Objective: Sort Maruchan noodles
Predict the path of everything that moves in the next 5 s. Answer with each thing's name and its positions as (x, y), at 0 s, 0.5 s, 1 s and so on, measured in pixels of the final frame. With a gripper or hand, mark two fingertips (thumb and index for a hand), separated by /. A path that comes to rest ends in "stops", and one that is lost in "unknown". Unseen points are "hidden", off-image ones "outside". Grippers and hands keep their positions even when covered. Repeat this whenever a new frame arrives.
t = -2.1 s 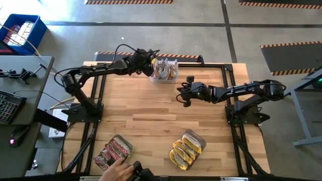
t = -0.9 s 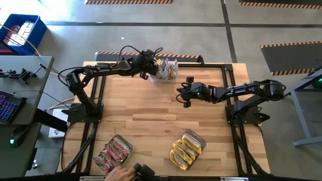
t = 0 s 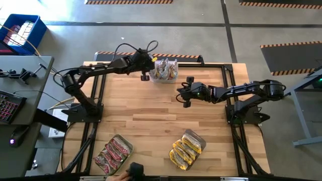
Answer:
robot's left gripper: (152, 63)/(152, 64) (153, 68)/(153, 68) (151, 63)/(151, 63) (155, 64)/(155, 64) (155, 66)/(155, 66) (156, 68)/(156, 68) (156, 70)/(156, 70) (157, 72)/(157, 72) (159, 82)/(159, 82) (149, 84)/(149, 84) (140, 89)/(140, 89)
robot's right gripper: (177, 90)/(177, 90) (177, 90)/(177, 90) (177, 90)/(177, 90) (177, 90)/(177, 90) (176, 91)/(176, 91) (176, 91)/(176, 91) (176, 91)/(176, 91) (177, 92)/(177, 92) (180, 92)/(180, 92) (186, 85)/(186, 85) (192, 91)/(192, 91)

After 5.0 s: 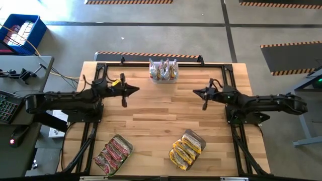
human hand: outside outside outside outside outside outside outside outside outside (11, 172)/(16, 163) (20, 142)/(19, 130)
robot's left gripper: (140, 89)/(140, 89) (133, 92)/(133, 92) (127, 93)/(127, 93) (125, 90)/(125, 90) (125, 90)/(125, 90) (125, 90)/(125, 90) (126, 90)/(126, 90) (125, 87)/(125, 87) stops
robot's right gripper: (192, 91)/(192, 91) (201, 91)/(201, 91) (204, 90)/(204, 90) stops

